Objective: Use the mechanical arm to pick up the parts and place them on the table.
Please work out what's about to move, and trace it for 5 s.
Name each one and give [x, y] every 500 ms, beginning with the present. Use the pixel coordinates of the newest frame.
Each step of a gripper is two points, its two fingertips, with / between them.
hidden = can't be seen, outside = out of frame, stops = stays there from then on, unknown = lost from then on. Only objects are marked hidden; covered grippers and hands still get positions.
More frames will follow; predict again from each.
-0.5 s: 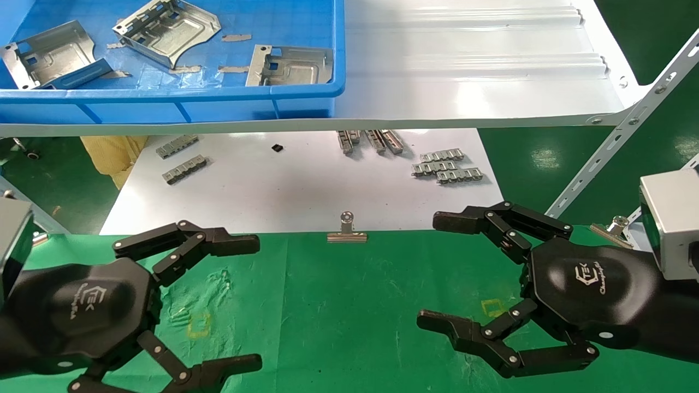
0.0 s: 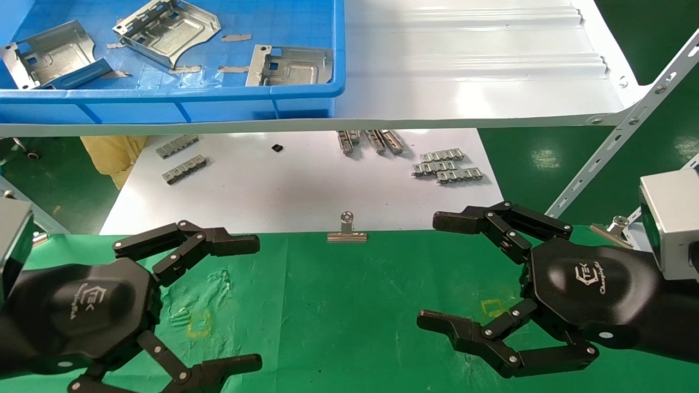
stamped metal bracket: [167, 29] [167, 29] [167, 29] [167, 29] [167, 29] [168, 29] [168, 29] [171, 25] [233, 21] [248, 145] [203, 334]
robot's left gripper: [258, 347]/[256, 249] [258, 347]/[256, 249] [258, 279]/[249, 193] [224, 11]/outside [177, 2]/outside [171, 13]/outside [165, 10]/outside outside outside [246, 115]/[244, 106] [224, 279]/[225, 271]
robot's right gripper: [425, 316]/[433, 217] [421, 308]/[429, 221] [412, 288]/[418, 234] [409, 267]/[410, 251] [409, 261]/[409, 256] [409, 267]/[411, 251] [412, 288]/[418, 234] [421, 309]/[429, 221] [425, 316]/[433, 217] stops

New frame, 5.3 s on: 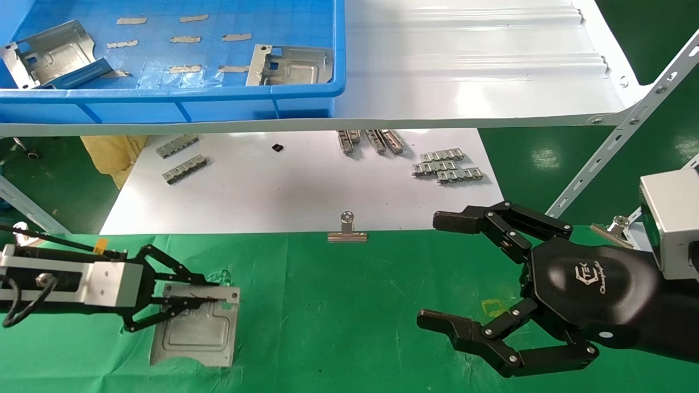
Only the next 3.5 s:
robot's left gripper: [215, 294]/[216, 286] [213, 293]/[214, 285] [220, 277]/[220, 259] [224, 279]/[221, 241] [240, 280]/[233, 226] [251, 283]/[242, 220] [257, 303]/[250, 227] [258, 350]/[256, 251]

